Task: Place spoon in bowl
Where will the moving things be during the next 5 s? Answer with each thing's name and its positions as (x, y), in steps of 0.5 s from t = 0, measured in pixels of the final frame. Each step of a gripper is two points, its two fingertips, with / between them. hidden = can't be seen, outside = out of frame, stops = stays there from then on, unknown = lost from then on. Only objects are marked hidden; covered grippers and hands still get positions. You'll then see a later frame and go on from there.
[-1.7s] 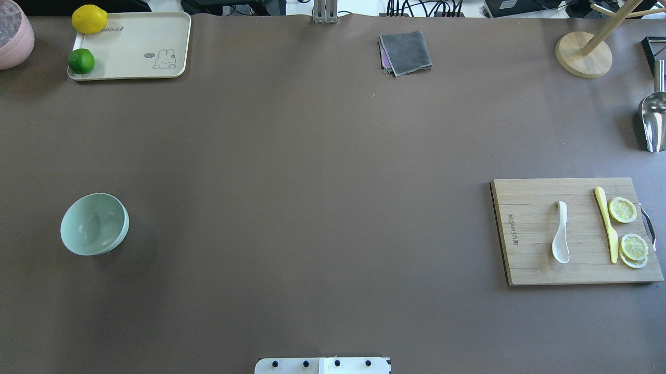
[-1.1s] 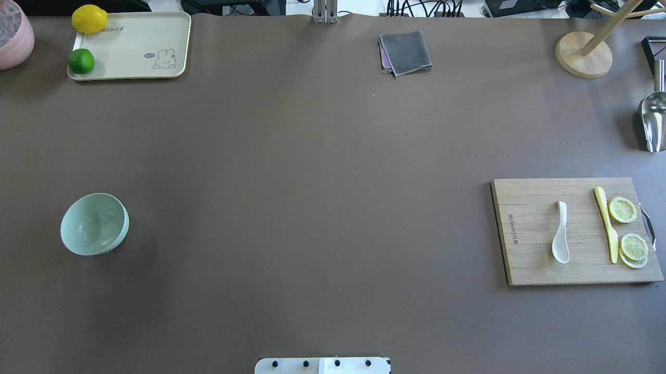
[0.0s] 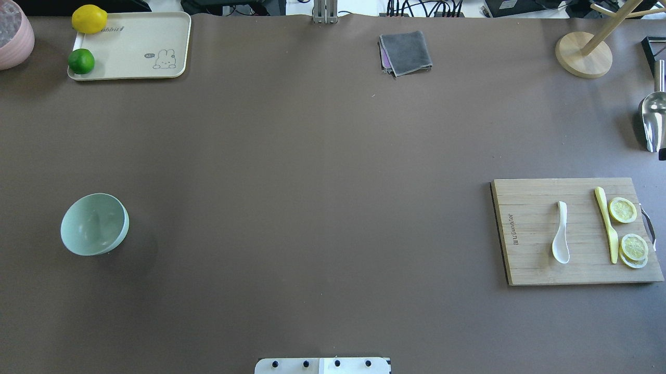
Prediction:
light green bowl: (95, 224) (95, 224) (95, 224) (97, 225) (137, 219) (235, 205) (310, 201) (328, 208) stops
robot's left gripper: outside (27, 173)/(54, 182) (73, 207)/(96, 216) (95, 217)/(104, 221) (128, 205)/(129, 205) (225, 188)/(226, 188) (302, 206)/(303, 206) (303, 199)/(316, 200) (203, 142)/(237, 142) (34, 112)/(63, 120) outside/(25, 123)
robot's right gripper: (664, 156)/outside (605, 174)/(646, 181) (589, 179)/(629, 186) (588, 179)/(628, 186) (588, 179)/(628, 186) (588, 179)/(628, 186) (588, 179)/(628, 185) (587, 178)/(627, 184) (583, 178)/(622, 186) (569, 194)/(606, 204) (552, 213)/(586, 223)

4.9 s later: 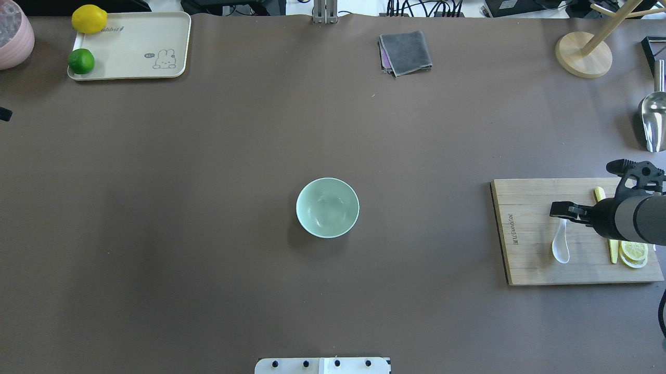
white ceramic spoon: (561, 234) (561, 234) (554, 231) (520, 219) (450, 203) (397, 198) (367, 201) (337, 205) stops
robot's left gripper: outside/(26, 123) outside/(24, 124) outside/(23, 126) outside/(23, 126) outside/(24, 126) outside/(25, 126) outside/(25, 126) outside/(23, 128) outside/(10, 146) outside outside
robot's right gripper: (554, 211)/(587, 221) (548, 219)/(578, 229) (554, 223)/(561, 225) (516, 208)/(524, 210) (423, 186)/(430, 190) (356, 180)/(362, 185) (346, 177)/(360, 187) (344, 157)/(379, 178) (403, 135)/(445, 145) (497, 120)/(544, 118) (597, 121)/(645, 113)

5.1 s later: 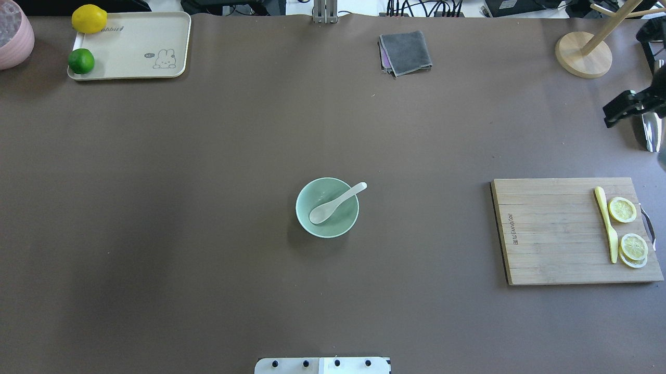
robot's right gripper: (610, 124)/(658, 116) outside outside outside outside outside outside outside outside stops

